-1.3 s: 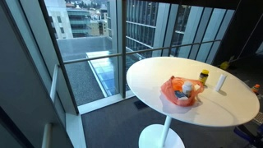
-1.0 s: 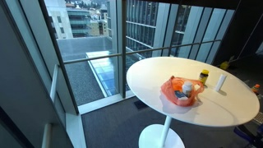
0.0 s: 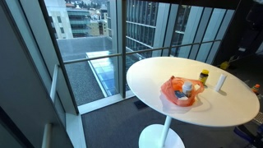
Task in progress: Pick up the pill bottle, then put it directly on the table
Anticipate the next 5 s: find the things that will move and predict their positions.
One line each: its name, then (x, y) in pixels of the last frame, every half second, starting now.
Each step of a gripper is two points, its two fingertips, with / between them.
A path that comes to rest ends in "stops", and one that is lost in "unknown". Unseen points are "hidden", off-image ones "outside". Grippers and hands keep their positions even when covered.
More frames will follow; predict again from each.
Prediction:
white pill bottle: (187, 89) (187, 89) (187, 89) (187, 89) (187, 89) (187, 89) (187, 89) (188, 87) (189, 81) (189, 70) (189, 58)
gripper: (247, 48)/(240, 56) (223, 53)/(215, 58) (215, 56)/(207, 60) (213, 60)/(205, 64) (201, 72)/(193, 76) (193, 79)/(185, 84) (189, 83)/(184, 86) (188, 83)/(185, 85) (189, 79)/(186, 81) (192, 62)/(188, 63) (193, 53)/(188, 54)

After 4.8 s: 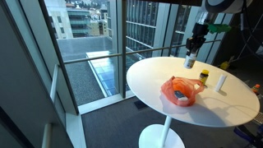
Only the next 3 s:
white pill bottle: (190, 61) (187, 62) (184, 70) (183, 74) (183, 76) stops
gripper: (193, 55)/(188, 56) (190, 56)/(185, 56) (186, 65)/(181, 65) (186, 70)/(181, 70) (187, 65)/(178, 66) (191, 57)/(181, 58) (210, 52)/(199, 55)

